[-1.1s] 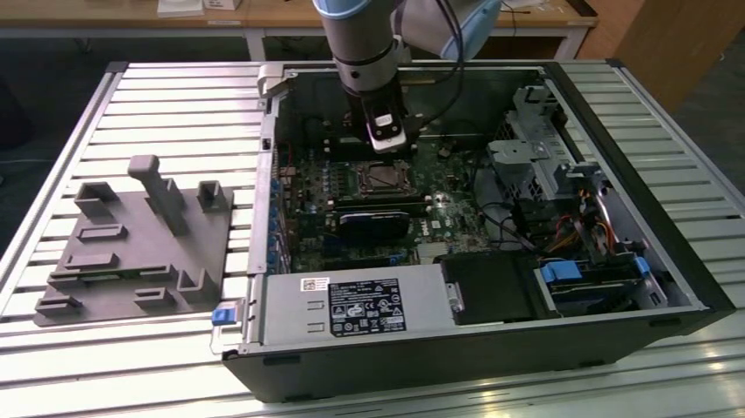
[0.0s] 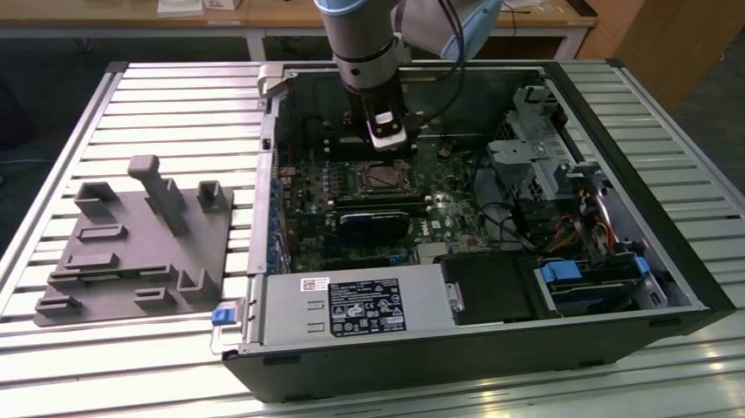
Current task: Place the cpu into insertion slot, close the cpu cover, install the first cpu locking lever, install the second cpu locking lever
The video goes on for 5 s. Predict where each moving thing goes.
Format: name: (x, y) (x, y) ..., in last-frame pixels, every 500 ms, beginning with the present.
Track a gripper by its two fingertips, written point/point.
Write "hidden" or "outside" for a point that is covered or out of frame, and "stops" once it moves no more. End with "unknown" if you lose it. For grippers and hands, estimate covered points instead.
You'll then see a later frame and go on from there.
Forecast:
gripper: (391, 161)/(390, 161) (391, 159)/(391, 158) (391, 157)/(391, 157) (391, 157)/(391, 157) (389, 158)/(389, 158) (385, 161)/(385, 161) (383, 165)/(383, 165) (384, 168)/(384, 168) (385, 172)/(384, 172) (386, 176)/(385, 176) (386, 178)/(386, 178)

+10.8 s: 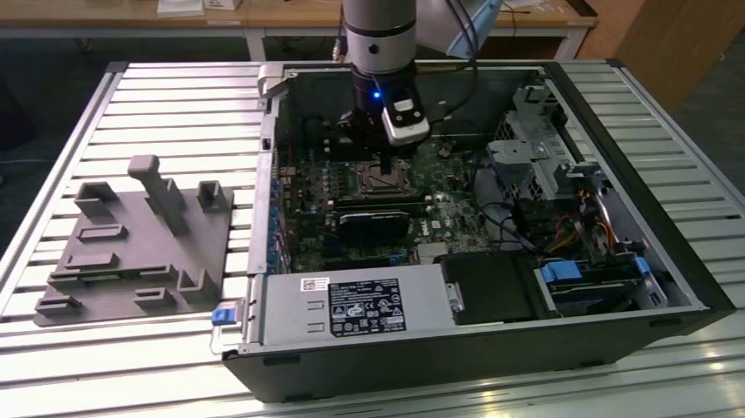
metal cpu locking lever: (392, 178) (392, 180) (392, 181) (392, 183) (390, 184) (388, 186) (387, 188) stops
gripper: (388, 177)/(388, 177) (389, 180)/(389, 180) (390, 184)/(390, 184) (389, 187)/(389, 187) (387, 189)/(387, 189) (384, 192)/(384, 192) (382, 195)/(381, 195) stops

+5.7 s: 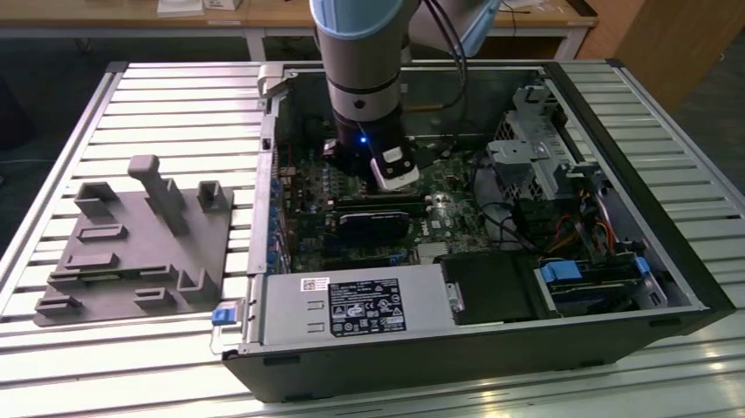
gripper: (375, 195)/(375, 195) (375, 195)/(375, 195) (374, 194)/(374, 194) (372, 194)/(372, 194) (370, 196)/(370, 196) (368, 196)/(367, 196) (366, 197)/(366, 197) (364, 198)/(364, 198) stops

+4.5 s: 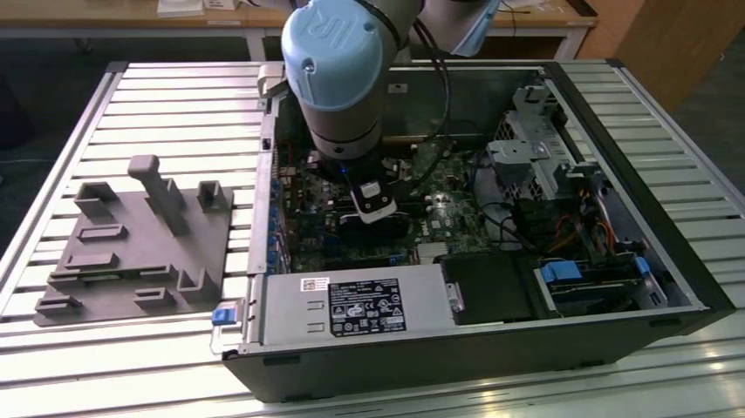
gripper: (360, 195)/(359, 195) (360, 194)/(359, 194) (360, 190)/(360, 190) (360, 186)/(360, 186) (361, 183)/(360, 182) (362, 185)/(361, 185) (363, 184)/(363, 184) (368, 185)/(367, 185) (374, 185)/(374, 185) (379, 185)/(378, 185) (380, 187)/(380, 187)

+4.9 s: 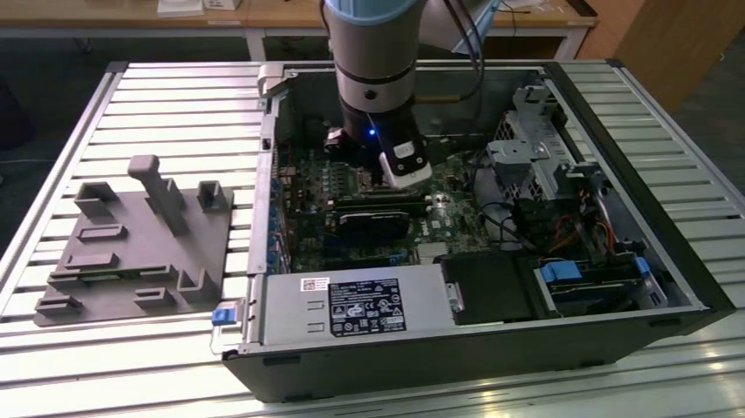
gripper: (380, 186)/(380, 186) (380, 190)/(379, 190) (379, 193)/(379, 193) (376, 195)/(376, 195) (371, 196)/(370, 196) (367, 197)/(367, 197) (364, 198)/(363, 198) stops

